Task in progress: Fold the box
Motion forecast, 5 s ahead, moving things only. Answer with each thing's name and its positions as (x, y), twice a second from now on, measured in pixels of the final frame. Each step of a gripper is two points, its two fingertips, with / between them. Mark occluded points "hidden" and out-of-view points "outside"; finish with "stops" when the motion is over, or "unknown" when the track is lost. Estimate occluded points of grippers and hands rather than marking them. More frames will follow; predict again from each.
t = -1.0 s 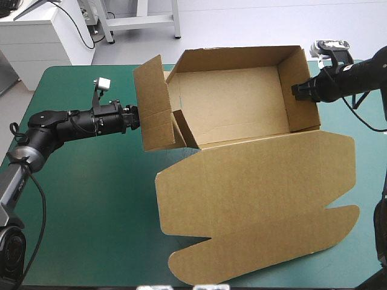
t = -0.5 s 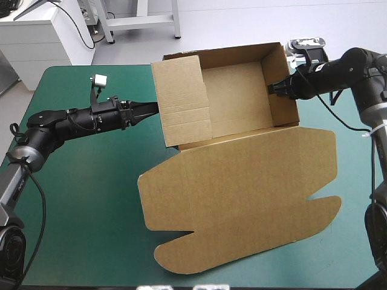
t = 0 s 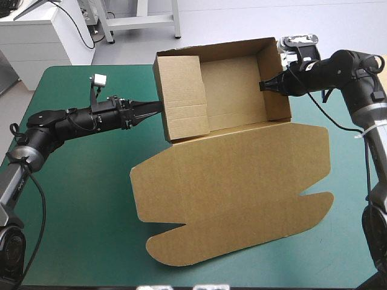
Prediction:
brown cardboard box: (230, 155) (230, 153) (232, 150) (223, 144) (220, 146) (217, 152) (226, 190) (226, 194) stops
left gripper: (163, 108)/(163, 105) (168, 104)/(168, 100) (174, 103)/(174, 99) (177, 102)/(181, 94) (168, 108)/(179, 102) (164, 110)/(172, 106) (168, 137)/(174, 134) (171, 143)/(177, 141) (175, 118)/(184, 116) (144, 113)/(162, 111) (124, 182)/(134, 189)
right gripper: (263, 89)/(272, 91) (263, 89)/(272, 91) (264, 86)/(273, 89) (259, 85)/(268, 88) (253, 87)/(262, 90) (254, 96)/(263, 99) (257, 126)/(265, 129) (255, 132)/(261, 135) (246, 125)/(253, 129) (250, 119)/(259, 123) (250, 119)/(259, 123)

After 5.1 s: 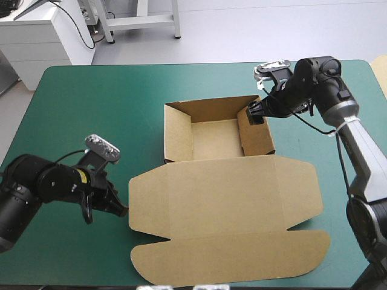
brown cardboard box: (226, 193) (226, 193) (226, 194) (247, 194) (284, 176) (328, 166) (338, 169) (348, 171) (352, 172) stops
left gripper: (119, 204)/(126, 213) (107, 243)/(117, 260) (106, 240)/(114, 264) (106, 240)/(114, 264) (106, 240)/(114, 264) (106, 240)/(114, 264) (106, 240)/(114, 264) (106, 240)/(114, 264) (106, 240)/(115, 264) (111, 232)/(118, 257) (111, 235)/(118, 262)
right gripper: (250, 119)/(258, 123) (244, 128)/(252, 133) (254, 132)/(261, 134) (260, 129)/(268, 130) (306, 114)/(314, 116) (372, 117)/(380, 119) outside outside (378, 91)/(386, 98) (315, 124)/(335, 129) (290, 198)/(301, 184)

